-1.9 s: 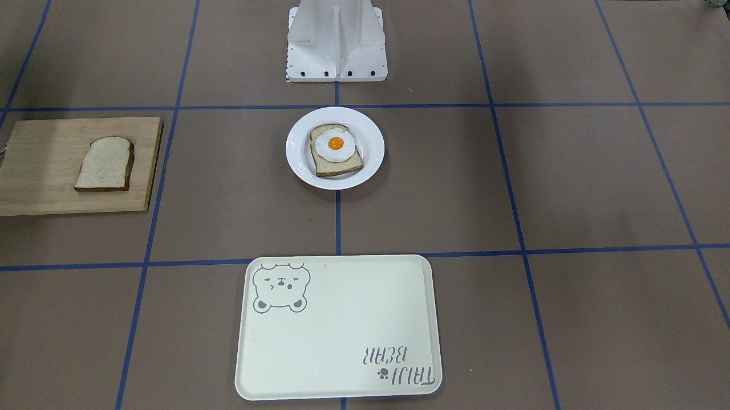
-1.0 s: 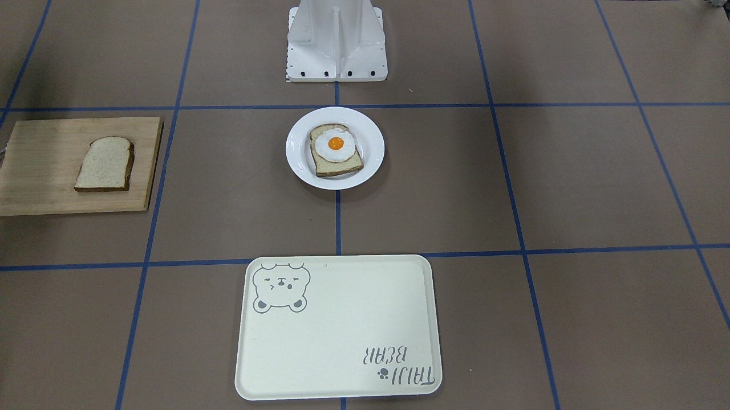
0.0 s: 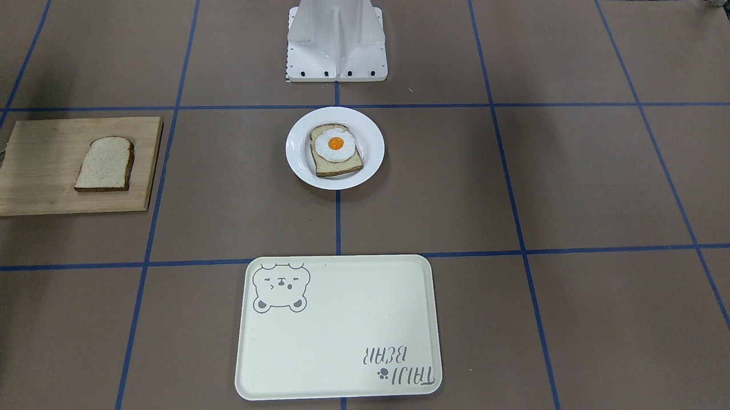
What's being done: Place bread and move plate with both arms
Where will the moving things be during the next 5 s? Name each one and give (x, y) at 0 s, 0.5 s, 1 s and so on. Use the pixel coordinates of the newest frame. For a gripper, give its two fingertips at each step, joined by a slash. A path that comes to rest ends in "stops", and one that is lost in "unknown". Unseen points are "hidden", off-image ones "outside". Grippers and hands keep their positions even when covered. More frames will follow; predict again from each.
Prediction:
plain bread slice: (106, 164) (106, 164) (106, 164) (106, 164) (106, 164) (106, 164) (105, 163) (102, 159) (99, 155) (141, 151) (202, 148)
robot's right gripper: outside (48, 171)/(9, 173) (90, 171)/(57, 171) (91, 168)/(65, 168) (95, 168)/(73, 168) (93, 169)/(77, 170) (89, 170)/(83, 170) (87, 170)/(86, 170) (78, 159)/(77, 159) (68, 141)/(68, 141) (107, 150)/(106, 151)

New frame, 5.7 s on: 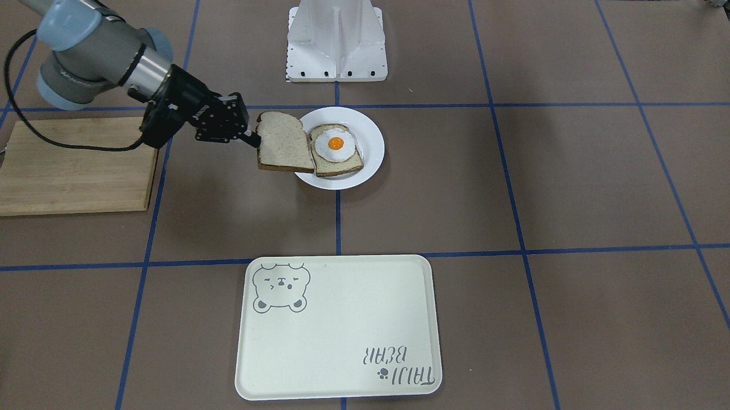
plain bread slice: (284, 143) (329, 139) (344, 138) (341, 139) stops
robot's left gripper: outside outside outside outside outside outside outside outside outside outside (697, 153)/(657, 128)
robot's right gripper: (258, 144)/(257, 145) (325, 134)/(324, 135) (323, 141)/(323, 141) (315, 143)/(314, 144) (300, 155)/(279, 167) (197, 209)/(156, 220) (52, 226)/outside outside outside outside outside

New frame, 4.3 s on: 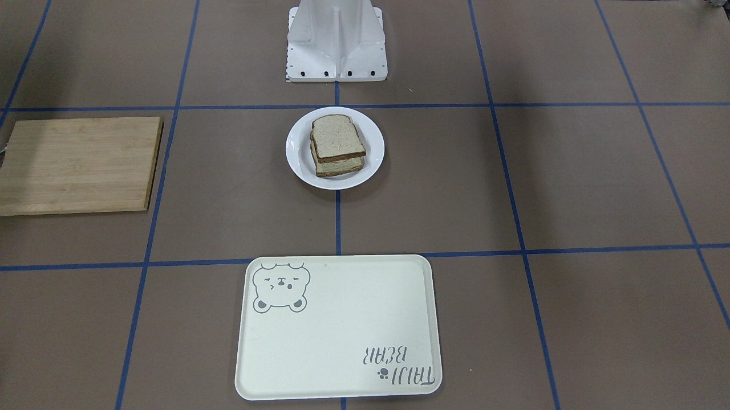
robot's left gripper: outside outside/(702, 130) (624, 157)/(590, 132) (488, 159)/(459, 141) (414, 131)/(391, 118) (392, 137)/(376, 127) (389, 139)/(375, 131) (381, 140)/(370, 134) (373, 140)/(364, 135) (369, 139)/(363, 136) (364, 133)/(363, 133)

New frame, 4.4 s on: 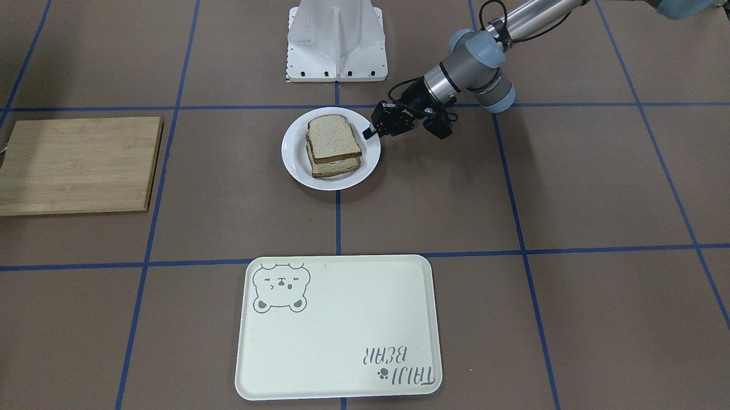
plain bread slice: (333, 139) (326, 136) (318, 134) (314, 147) (320, 212) (325, 276) (329, 290) (333, 304) (338, 317) stops
round white plate: (331, 149) (324, 147) (317, 144) (313, 158) (320, 222) (327, 286) (333, 300) (338, 313) (343, 327) stops
bread slice with fried egg: (332, 153) (325, 150) (318, 148) (314, 161) (321, 226) (329, 290) (333, 303) (338, 316) (343, 329) stops
robot's left gripper: (370, 139)/(363, 136) (364, 134)/(363, 134) (357, 126)/(357, 125) (350, 137)/(349, 137) (350, 199)/(349, 199) (365, 268)/(365, 268) (368, 284)/(367, 285) (368, 254)/(357, 260) (385, 204)/(359, 204) (444, 177)/(402, 173) (530, 185)/(483, 181)

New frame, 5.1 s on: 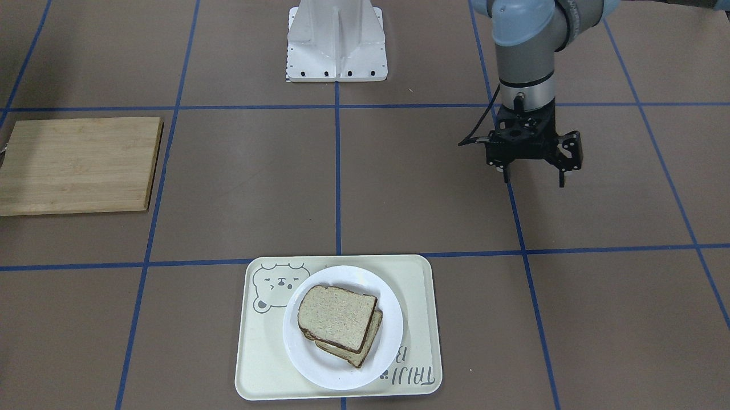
robot's left gripper: (559, 184)/(509, 180) (685, 172)/(624, 166) outside/(700, 144) outside/(721, 115) outside stops

